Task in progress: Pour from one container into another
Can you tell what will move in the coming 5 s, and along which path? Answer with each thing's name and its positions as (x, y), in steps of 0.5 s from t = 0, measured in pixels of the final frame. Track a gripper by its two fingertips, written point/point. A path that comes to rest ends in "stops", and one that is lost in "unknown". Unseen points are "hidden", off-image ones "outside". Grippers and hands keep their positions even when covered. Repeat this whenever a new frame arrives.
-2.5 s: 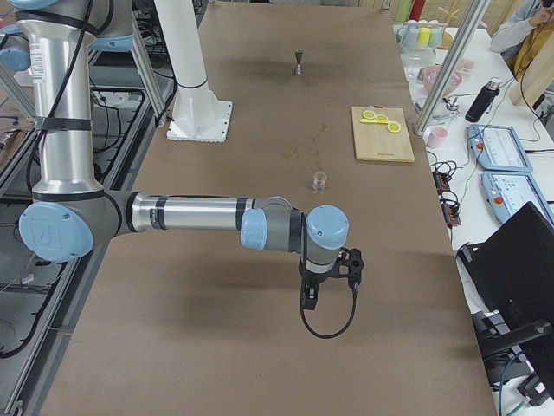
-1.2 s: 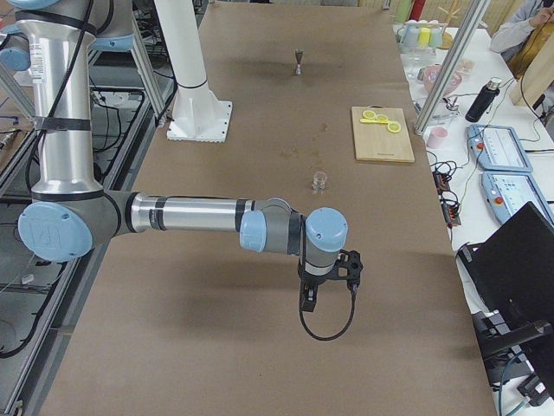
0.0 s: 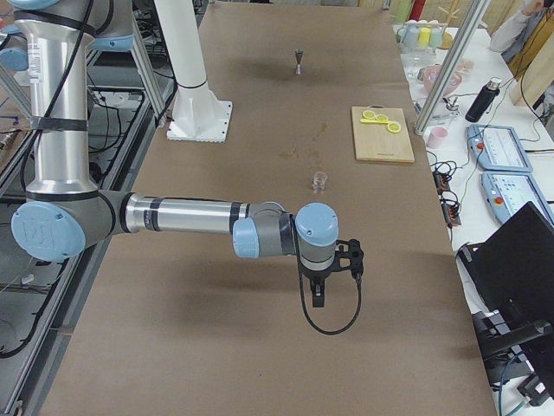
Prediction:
robot's left gripper: outside outside/(314, 4) (304, 8)/(310, 14) (298, 23)/(304, 29) (291, 35)/(297, 41) (287, 39)/(292, 46) (282, 48)/(286, 54) (283, 52)/(288, 59) (288, 53)/(292, 59) (290, 57)/(293, 65) (293, 56)/(295, 65)
robot's right gripper: (316, 268)/(318, 300) (328, 251)/(332, 282) (344, 216)/(355, 244) (344, 194)/(360, 216) (335, 188)/(356, 205) (331, 192)/(354, 203) (321, 183)/(344, 192) (316, 185)/(338, 193) (315, 186)/(337, 195) (311, 187)/(332, 195) (311, 185)/(332, 193)

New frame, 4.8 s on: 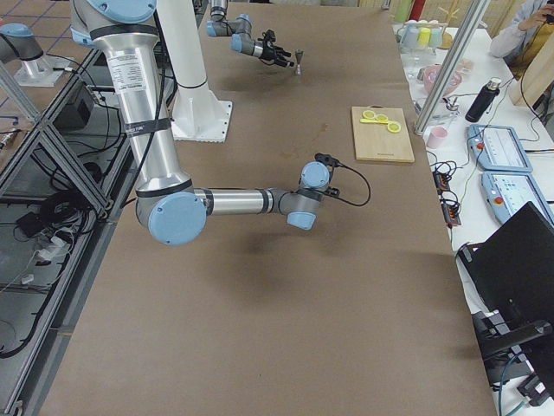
steel jigger: (299, 62) (299, 62) (299, 62) (299, 62) (299, 62) (301, 62) (309, 60) (317, 59) (323, 62) (324, 75) (319, 83)
robot's left gripper: (291, 56)/(294, 65) (294, 58)/(297, 67) (299, 58)/(302, 67) (300, 59)/(303, 67) (301, 61)/(303, 67) (304, 61)/(305, 64) (314, 52)/(314, 55) (322, 56)/(322, 58) (330, 64)/(329, 67) (331, 78)/(328, 81) (327, 85)/(324, 87)

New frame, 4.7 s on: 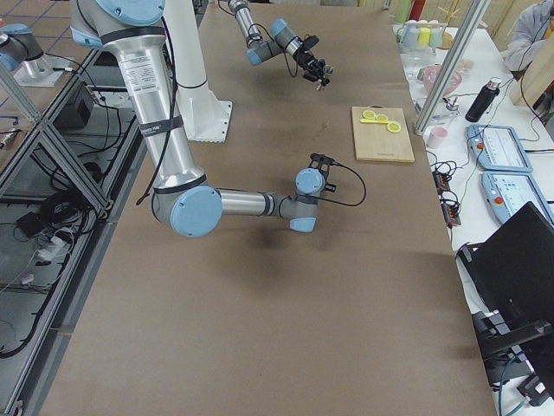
steel jigger: (324, 79) (317, 86) (310, 92) (305, 97) (302, 99) (299, 101) (299, 101) (299, 101) (299, 101) hidden hidden
robot's left gripper: (329, 82)/(327, 85) (326, 87)/(323, 89) (316, 98)/(313, 99) (309, 102)/(305, 104) (306, 106)/(302, 107) (305, 107)/(302, 108) (305, 107)/(301, 108) (305, 107)/(301, 108) (305, 108)/(301, 109) (309, 107)/(306, 108) (313, 106)/(309, 108)
robot's right gripper: (313, 182)/(329, 187) (315, 182)/(326, 186) (316, 180)/(327, 183) (325, 171)/(336, 174) (330, 166)/(342, 169) (331, 168)/(343, 172) (329, 165)/(341, 168) (325, 158)/(337, 160) (327, 145)/(340, 147) (330, 128)/(342, 131) (323, 118)/(336, 119)

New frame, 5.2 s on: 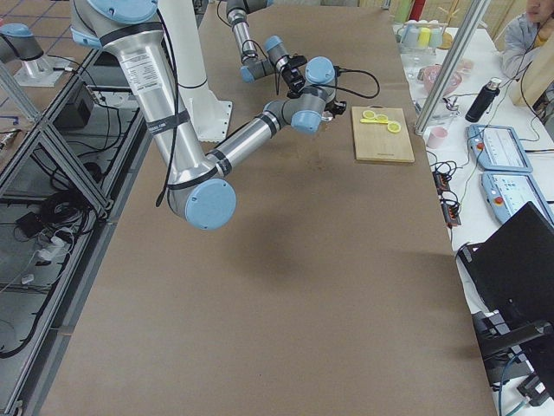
small clear glass cup: (326, 114) (324, 110) (323, 106) (321, 103) (320, 101) (319, 100) (318, 99) (319, 98) (319, 98) stops
robot's right gripper: (322, 115)/(334, 116) (320, 112)/(332, 112) (318, 109)/(329, 108) (317, 107)/(328, 106) (316, 105)/(327, 104) (313, 106)/(325, 105) (312, 104)/(324, 103) (312, 104)/(323, 103) (312, 106)/(324, 104) (315, 105)/(327, 104) (316, 104)/(328, 103)

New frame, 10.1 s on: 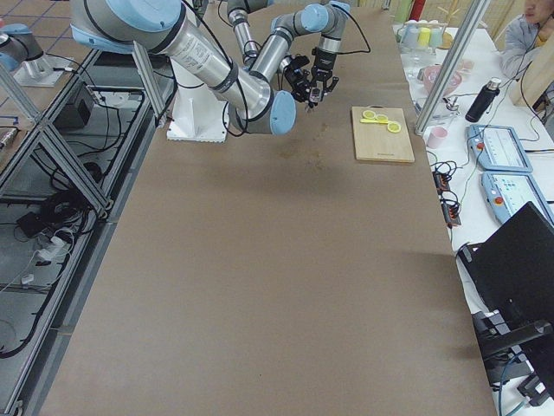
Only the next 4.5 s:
small clear glass cup: (316, 94) (316, 94) (317, 93) (318, 91) (320, 86) (324, 83) (329, 80) (335, 86) (343, 101) (350, 114)
robot's right gripper: (309, 100)/(320, 102) (309, 100)/(320, 102) (309, 99)/(320, 101) (310, 97)/(321, 99) (312, 93)/(323, 95) (318, 86)/(329, 87) (321, 84)/(333, 86) (327, 91)/(339, 92) (337, 103)/(350, 103) (343, 121)/(356, 122)

